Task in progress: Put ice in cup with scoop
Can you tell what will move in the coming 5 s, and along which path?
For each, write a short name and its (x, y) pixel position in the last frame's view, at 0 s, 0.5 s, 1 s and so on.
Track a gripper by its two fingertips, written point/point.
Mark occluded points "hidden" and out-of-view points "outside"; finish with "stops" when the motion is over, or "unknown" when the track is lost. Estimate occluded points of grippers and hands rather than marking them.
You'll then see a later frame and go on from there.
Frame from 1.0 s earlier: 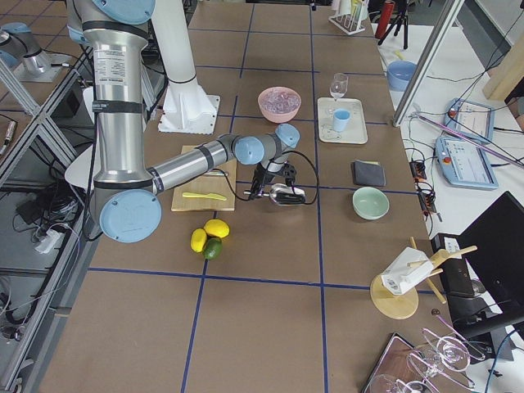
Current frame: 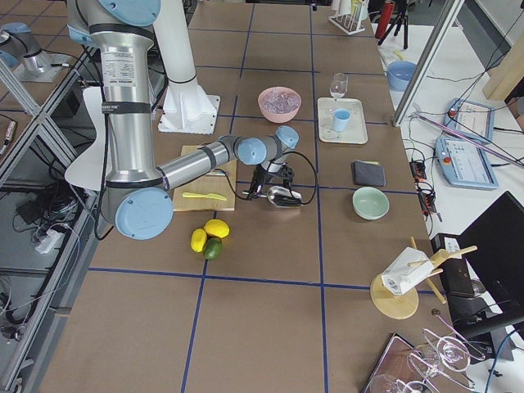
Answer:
robot's left gripper: (324, 6)/(315, 12) (324, 6)/(315, 12) (323, 7)/(314, 13) (321, 6)/(314, 12) outside/(312, 2) outside outside/(298, 1) stops
robot's right gripper: (249, 195)/(248, 199) (250, 187)/(249, 201) (272, 175)/(271, 194) (293, 191)/(298, 213) (294, 220)/(301, 246) (293, 225)/(299, 252) (293, 227)/(298, 254) (291, 227)/(295, 255) (289, 232)/(291, 261) (286, 242)/(287, 272) (287, 244)/(288, 274)

